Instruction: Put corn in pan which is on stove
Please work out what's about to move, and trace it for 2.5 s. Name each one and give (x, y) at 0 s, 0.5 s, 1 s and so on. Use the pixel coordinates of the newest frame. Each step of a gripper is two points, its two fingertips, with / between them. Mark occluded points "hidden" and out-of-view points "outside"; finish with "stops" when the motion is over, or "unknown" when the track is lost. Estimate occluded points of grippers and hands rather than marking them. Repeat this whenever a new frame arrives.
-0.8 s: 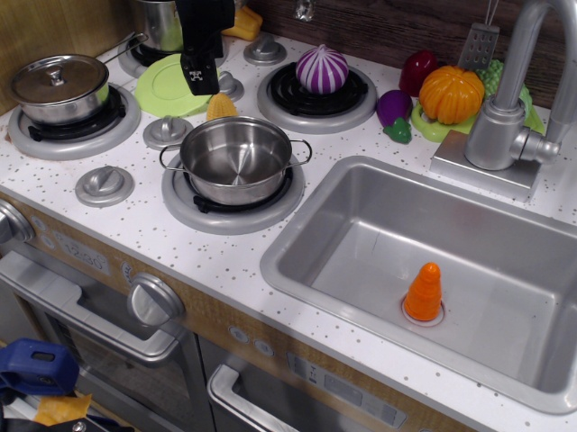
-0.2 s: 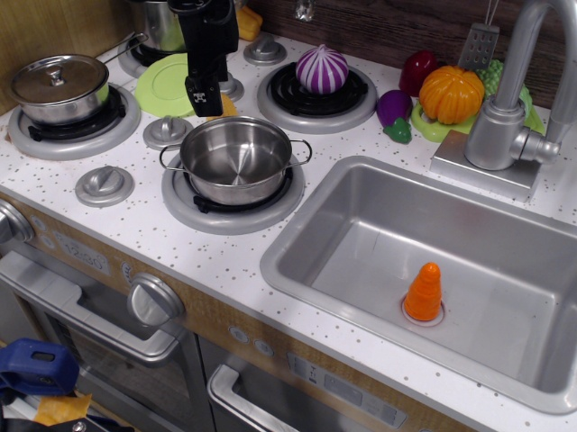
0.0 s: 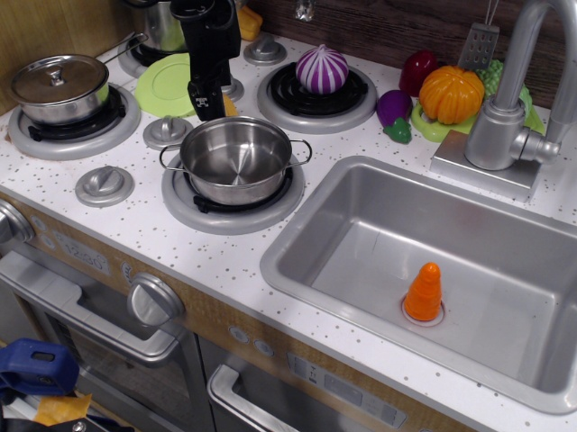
yellow toy corn: (223, 113) (225, 111) (227, 108) (219, 99) (229, 101) (237, 102)
black gripper: (212, 120)/(225, 88) (219, 115)/(230, 92) (224, 112)/(232, 94) (217, 107)/(224, 88) (231, 107)/(229, 88) (242, 107)/(234, 88)

